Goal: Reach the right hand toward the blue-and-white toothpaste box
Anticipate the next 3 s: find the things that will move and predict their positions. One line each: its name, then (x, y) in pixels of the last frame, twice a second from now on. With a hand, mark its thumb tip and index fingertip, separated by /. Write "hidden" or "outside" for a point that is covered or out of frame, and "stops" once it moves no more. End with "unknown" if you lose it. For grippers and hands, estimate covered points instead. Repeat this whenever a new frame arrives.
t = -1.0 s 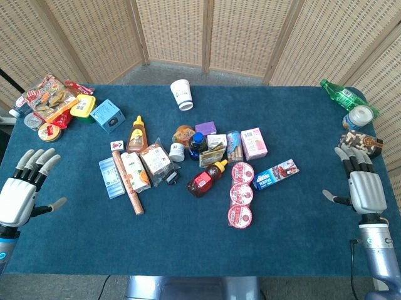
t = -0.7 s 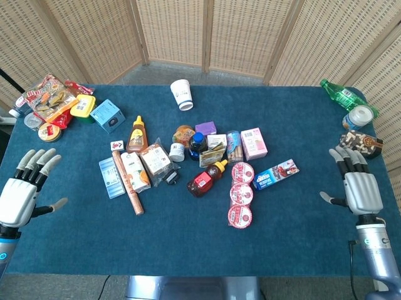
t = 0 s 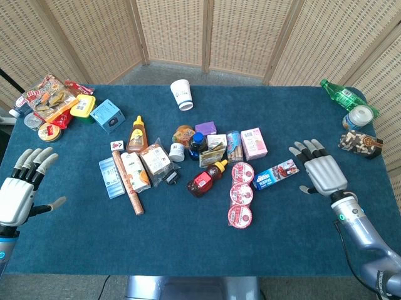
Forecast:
blue-and-white toothpaste box: (276, 174) (276, 174) (276, 174) (276, 174) (277, 179) (282, 184) (287, 182)
right robot hand: (300, 187)/(289, 148) (295, 191)/(281, 157) (288, 191)/(273, 158) (284, 194)/(269, 162) (281, 196)/(269, 169) (284, 195)/(277, 171) (289, 194)/(283, 169)

